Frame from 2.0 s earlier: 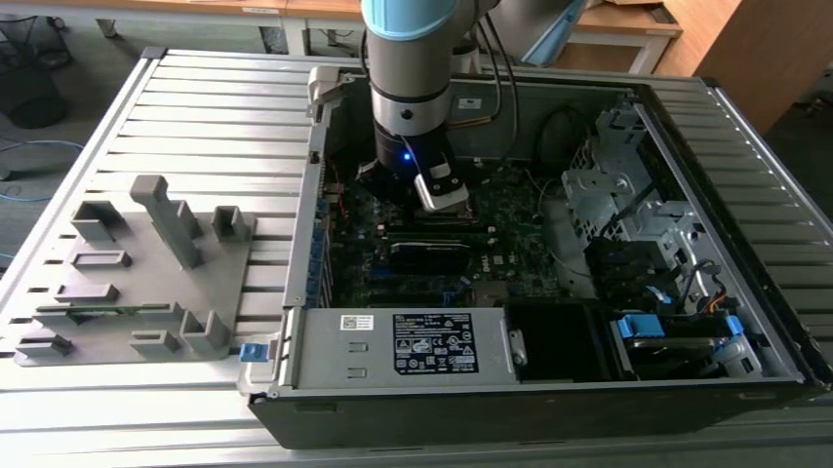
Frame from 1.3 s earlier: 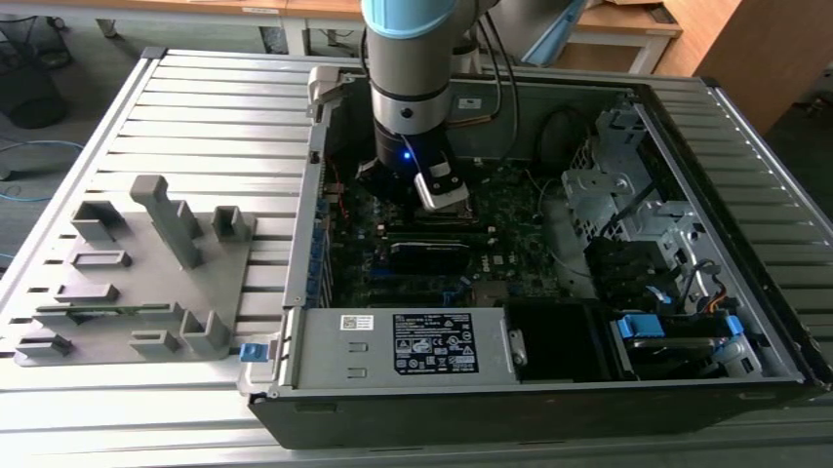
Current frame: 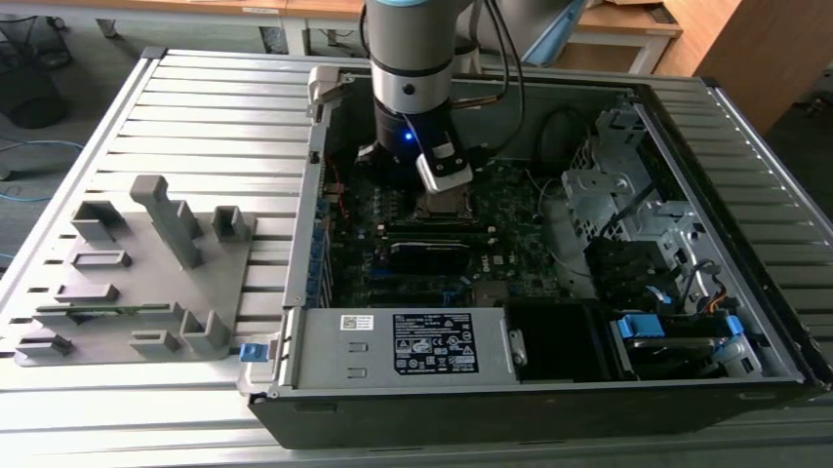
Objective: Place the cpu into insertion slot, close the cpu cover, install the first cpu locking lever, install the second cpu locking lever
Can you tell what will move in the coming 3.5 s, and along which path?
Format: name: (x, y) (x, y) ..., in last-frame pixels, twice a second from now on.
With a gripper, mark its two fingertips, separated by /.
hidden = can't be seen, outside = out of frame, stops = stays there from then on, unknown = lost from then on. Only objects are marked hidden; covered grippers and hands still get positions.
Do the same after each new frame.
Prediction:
gripper: (412, 220)/(412, 220) (412, 219)/(412, 219) (418, 219)/(418, 219) (432, 218)/(432, 218) (441, 218)/(441, 218) (443, 215)/(443, 215) (444, 210)/(444, 210) (445, 207)/(444, 207)

